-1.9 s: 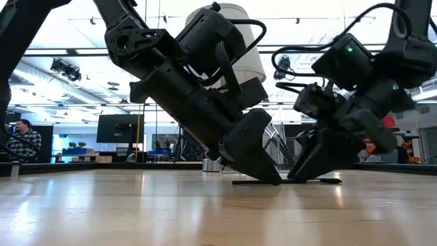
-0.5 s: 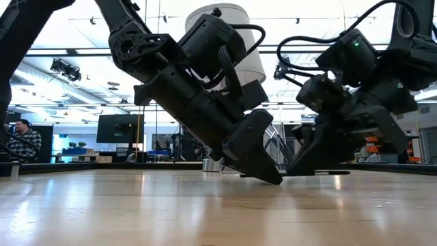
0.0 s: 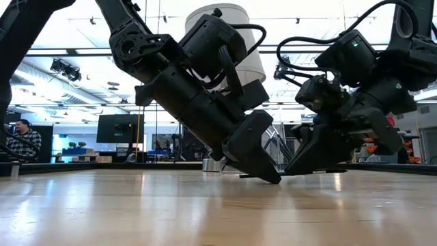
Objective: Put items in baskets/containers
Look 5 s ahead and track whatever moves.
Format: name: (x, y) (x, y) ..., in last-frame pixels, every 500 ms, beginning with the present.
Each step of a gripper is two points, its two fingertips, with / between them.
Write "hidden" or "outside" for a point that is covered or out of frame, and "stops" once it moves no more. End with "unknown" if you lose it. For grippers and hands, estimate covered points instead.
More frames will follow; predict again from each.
thin black makeup brush: (294, 174) (231, 146) (150, 16) (184, 30) (192, 28) (194, 23) (196, 18) (194, 38) (201, 71) (239, 96) (244, 114)
robot's left gripper: (267, 189)/(268, 190) (223, 159)/(224, 159) (150, 25)/(150, 25) (174, 59)/(174, 58) (187, 42)/(187, 41) (189, 30)/(189, 29) (189, 32)/(189, 31) (188, 43)/(188, 42) (185, 73)/(188, 69) (181, 81)/(186, 77) (185, 86)/(190, 83)
robot's right gripper: (289, 173)/(288, 173) (272, 73)/(265, 80) (282, 24)/(275, 35) (212, 53)/(212, 64) (200, 25)/(198, 37) (201, 25)/(198, 36) outside/(204, 5) (203, 10)/(203, 11) (200, 57)/(200, 58) (237, 90)/(237, 91) (239, 106)/(241, 106)

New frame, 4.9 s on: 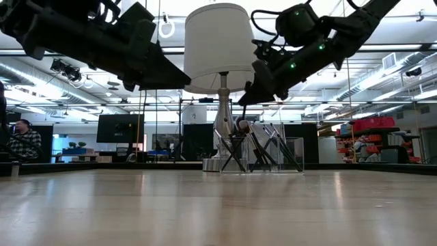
thin black makeup brush: (244, 112) (243, 123) (243, 133) (243, 137) stops
robot's left gripper: (184, 86)/(189, 82) (186, 86)/(191, 83) (154, 35)/(159, 30) (120, 35)/(112, 26) (134, 58)/(132, 53) (127, 64)/(125, 60) (126, 82)/(125, 77) stops
robot's right gripper: (238, 102)/(239, 103) (236, 103)/(241, 104) (268, 34)/(269, 40) (321, 26)/(318, 30) (345, 33)/(341, 37) (350, 54)/(346, 58) (348, 62)/(344, 66) stops

